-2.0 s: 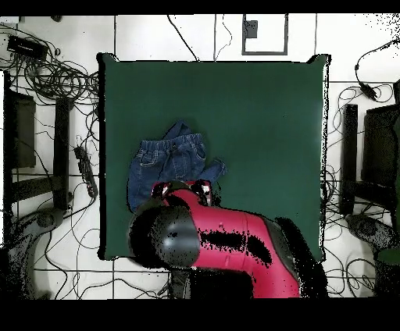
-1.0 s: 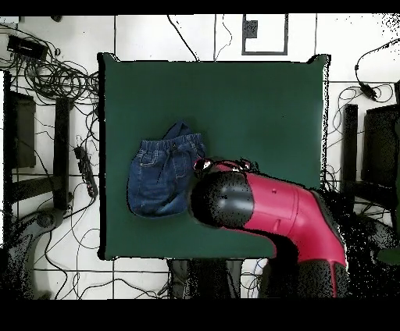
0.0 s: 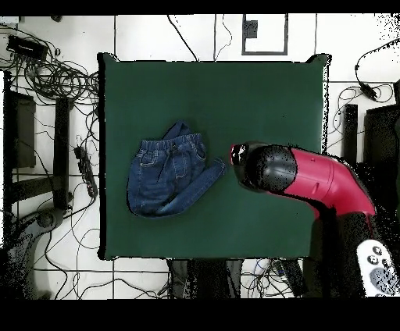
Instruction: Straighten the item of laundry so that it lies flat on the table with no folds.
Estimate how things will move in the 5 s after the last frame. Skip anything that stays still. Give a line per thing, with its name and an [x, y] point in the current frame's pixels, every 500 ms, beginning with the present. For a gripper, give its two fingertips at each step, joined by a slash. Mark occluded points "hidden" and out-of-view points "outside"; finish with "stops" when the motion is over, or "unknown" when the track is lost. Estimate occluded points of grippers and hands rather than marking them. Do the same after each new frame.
gripper: [247, 151]/[262, 153] [240, 145]/[254, 146] [238, 134]/[251, 135] [239, 138]/[253, 139] [222, 139]/[235, 139] [209, 133]/[222, 133] [196, 129]/[209, 128] [189, 134]/[202, 133] [179, 136]/[192, 134] [173, 137]/[186, 135] [169, 152]/[181, 149]

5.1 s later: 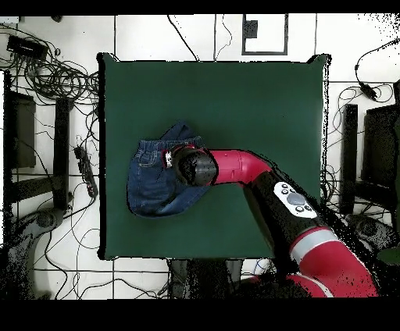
blue denim jeans: [170, 173] [170, 173] [169, 172] [169, 172] [169, 171] [169, 171] [170, 170] [174, 161] [186, 142] [210, 134] [225, 137]
gripper: [170, 154]/[182, 151] [172, 153]/[184, 150] [171, 150]/[182, 147] [171, 149]/[182, 147] [179, 148]/[179, 148] [179, 148]/[179, 148] [181, 146]/[181, 146] [191, 129]/[191, 129] [211, 116]/[211, 116] [243, 121]/[243, 121] [244, 129]/[244, 129]

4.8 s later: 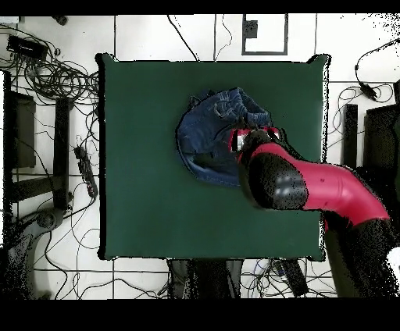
blue denim jeans: [225, 138] [225, 136] [258, 129] [264, 131] [258, 124] [252, 124] [222, 149] [204, 163] [192, 182] [188, 186] [186, 186]
gripper: [249, 125]/[249, 125] [251, 130]/[251, 130] [300, 135]/[300, 135] [294, 131]/[294, 131] [281, 122]/[282, 122] [268, 135]/[268, 135] [223, 171]/[223, 171] [187, 199]/[187, 199] [168, 232]/[168, 232] [159, 220]/[159, 220] [153, 202]/[153, 202]

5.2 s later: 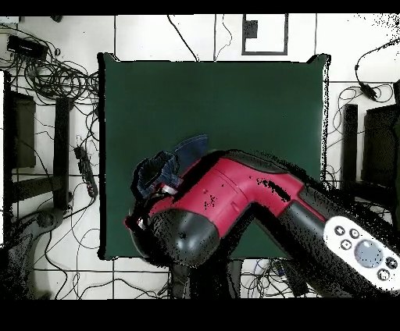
blue denim jeans: [186, 186] [179, 185] [171, 178] [172, 168] [179, 156] [183, 142] [185, 137] stops
gripper: [150, 200]/[150, 200] [133, 174]/[133, 174] [116, 146]/[116, 146] [127, 123]/[127, 123] [145, 99]/[145, 99] [162, 78]/[162, 78] [179, 76]/[179, 76] [188, 84]/[189, 84] [192, 84]/[192, 84] stops

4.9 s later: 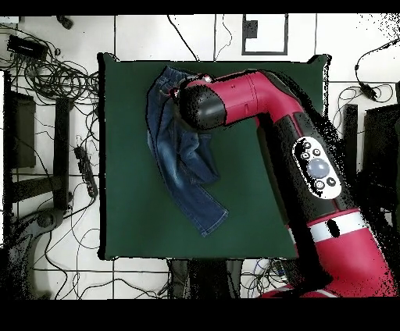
gripper: [192, 83]/[192, 83] [183, 85]/[195, 78] [179, 82]/[192, 75] [196, 85]/[210, 79] [221, 101]/[235, 95] [226, 108]/[240, 104] [220, 117]/[234, 113] [226, 125]/[240, 122] [230, 125]/[243, 123] [229, 123]/[242, 120] [219, 135]/[231, 133]

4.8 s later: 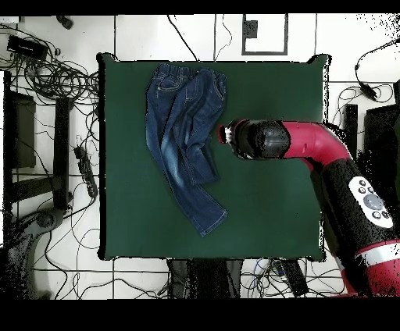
gripper: [226, 129]/[238, 127] [213, 140]/[224, 137] [211, 144]/[222, 141] [209, 146]/[221, 144] [208, 152]/[219, 149] [205, 159]/[216, 155] [205, 159]/[216, 155] [205, 160]/[216, 155] [205, 160]/[215, 154] [208, 157]/[210, 157] [209, 157]/[209, 157]

